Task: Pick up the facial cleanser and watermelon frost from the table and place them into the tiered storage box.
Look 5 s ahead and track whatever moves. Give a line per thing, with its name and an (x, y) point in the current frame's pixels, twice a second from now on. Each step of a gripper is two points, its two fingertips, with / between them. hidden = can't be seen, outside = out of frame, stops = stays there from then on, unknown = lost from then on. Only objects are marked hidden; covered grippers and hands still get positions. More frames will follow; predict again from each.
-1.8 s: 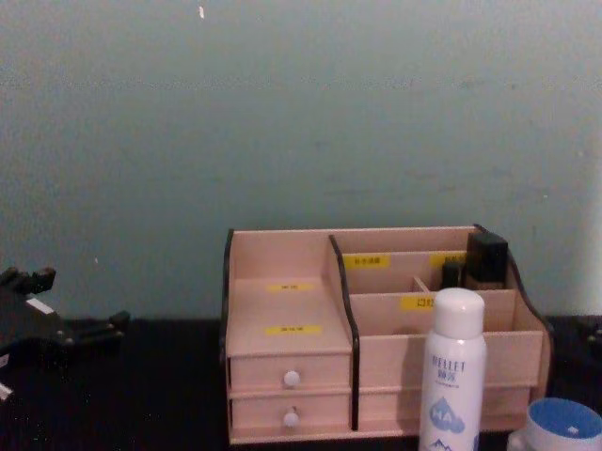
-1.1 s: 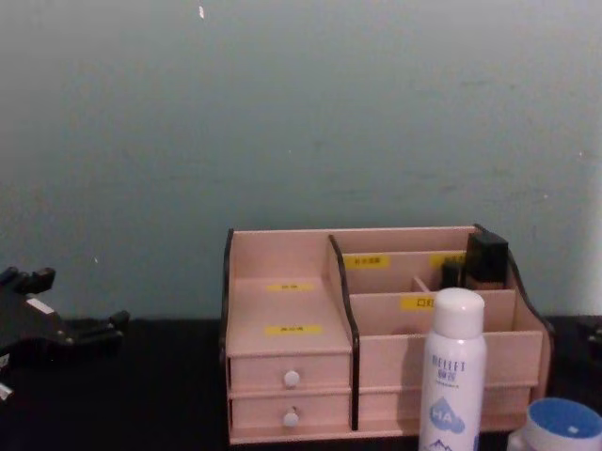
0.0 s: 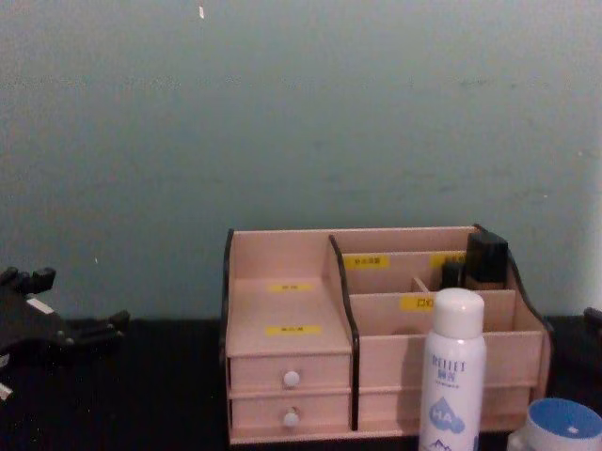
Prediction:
right gripper: (587, 318)/(600, 280) (544, 344)/(600, 301) (498, 370)/(558, 322) (472, 377)/(532, 330) (450, 378)/(511, 334) (429, 378)/(490, 338) (421, 381)/(483, 343) (418, 383)/(478, 348) (413, 384)/(474, 349) (412, 384)/(472, 350) (419, 378)/(466, 354)

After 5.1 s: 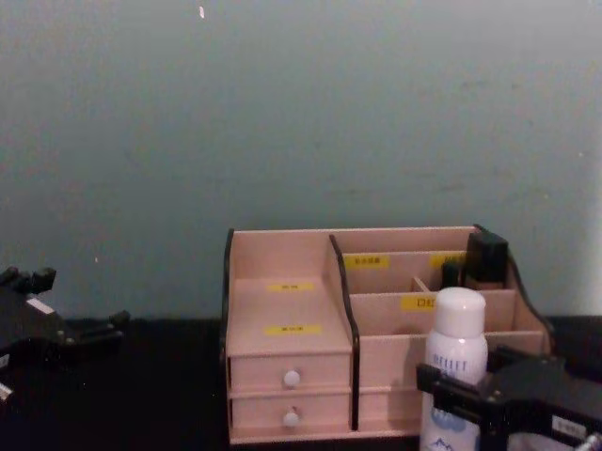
white spray bottle: (454, 388) (454, 388) (456, 361) (457, 316) (444, 239) (430, 202) (420, 203) (412, 206) (406, 215) (401, 230) (397, 244)
right gripper: (421, 377)/(464, 355) (421, 377)/(464, 355) (424, 350)/(467, 331) (425, 304)/(470, 288) (413, 227)/(456, 216) (400, 190)/(440, 182) (392, 192)/(431, 183) (385, 195)/(424, 187) (380, 203)/(418, 195) (375, 218)/(413, 209) (371, 232)/(409, 222)

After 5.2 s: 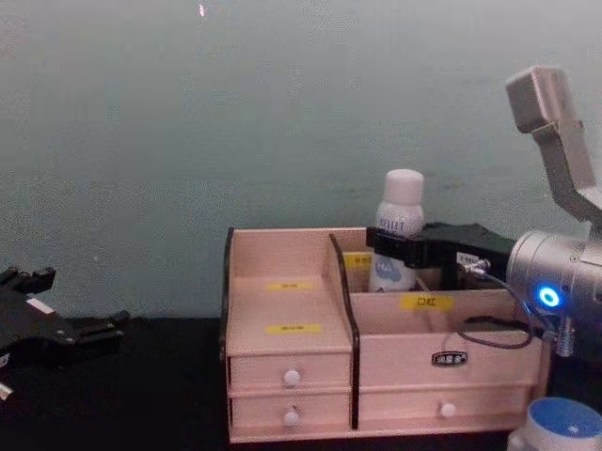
white spray bottle: (396, 249) (398, 254) (399, 254) (390, 268) stops
right gripper: (370, 237)/(408, 226) (372, 241)/(410, 231) (372, 241)/(412, 231) (365, 244)/(418, 231) (366, 235)/(425, 221) (399, 230)/(460, 211) (471, 254)/(533, 225) (532, 338)/(584, 304) (562, 404)/(600, 365) (561, 434)/(600, 393) (553, 444)/(600, 403)

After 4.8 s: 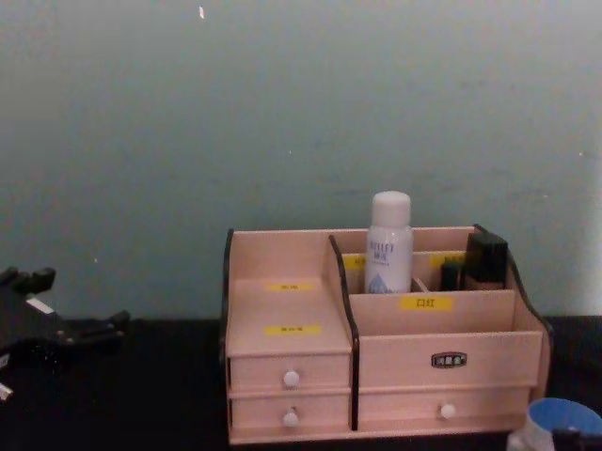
frosted jar with blue lid: (557, 449) (557, 449) (557, 449) (557, 449) (557, 449) (557, 449) (557, 449) (556, 449) (555, 449) (555, 449) (541, 440)
right gripper: (556, 443)/(600, 401) (548, 445)/(600, 405) (544, 447)/(600, 408) (541, 449)/(600, 411) (539, 449)/(600, 413) (538, 449)/(600, 414) (539, 449)/(600, 415) (542, 448)/(596, 420) (544, 446)/(592, 423) (544, 446)/(592, 423) (533, 434)/(580, 409)

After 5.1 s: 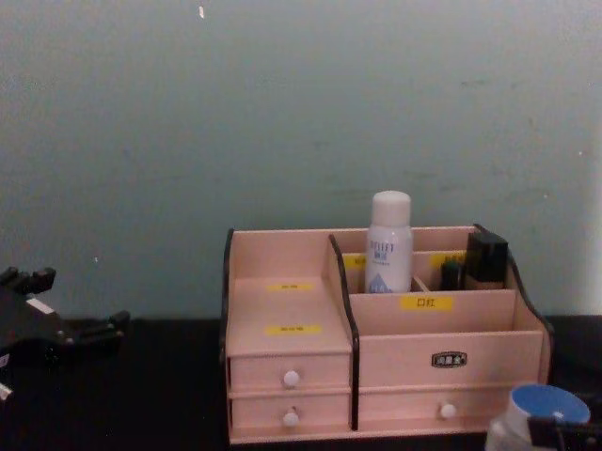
frosted jar with blue lid: (538, 438) (468, 384) (404, 341) (350, 313) (315, 300) (300, 296) (294, 295) stops
right gripper: (530, 431)/(578, 406) (462, 376)/(506, 350) (398, 332)/(439, 305) (339, 303)/(378, 277) (305, 288)/(340, 264) (287, 284)/(323, 263) (280, 283)/(316, 263) (280, 283)/(316, 264) (279, 284)/(318, 265) (276, 288)/(325, 265) (274, 287)/(328, 263)

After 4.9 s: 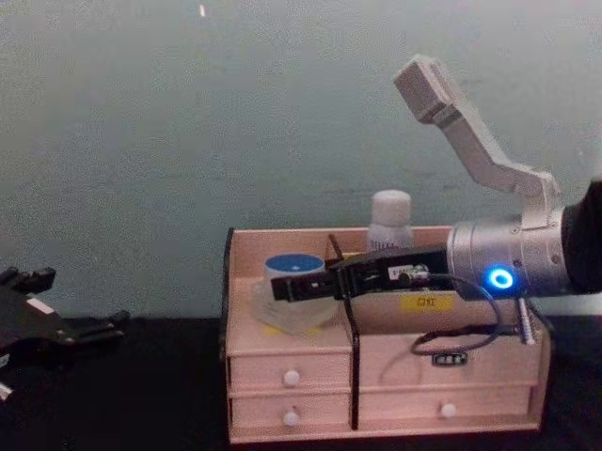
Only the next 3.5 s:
right gripper: (274, 289)/(328, 266) (275, 275)/(329, 252) outside outside outside outside outside outside

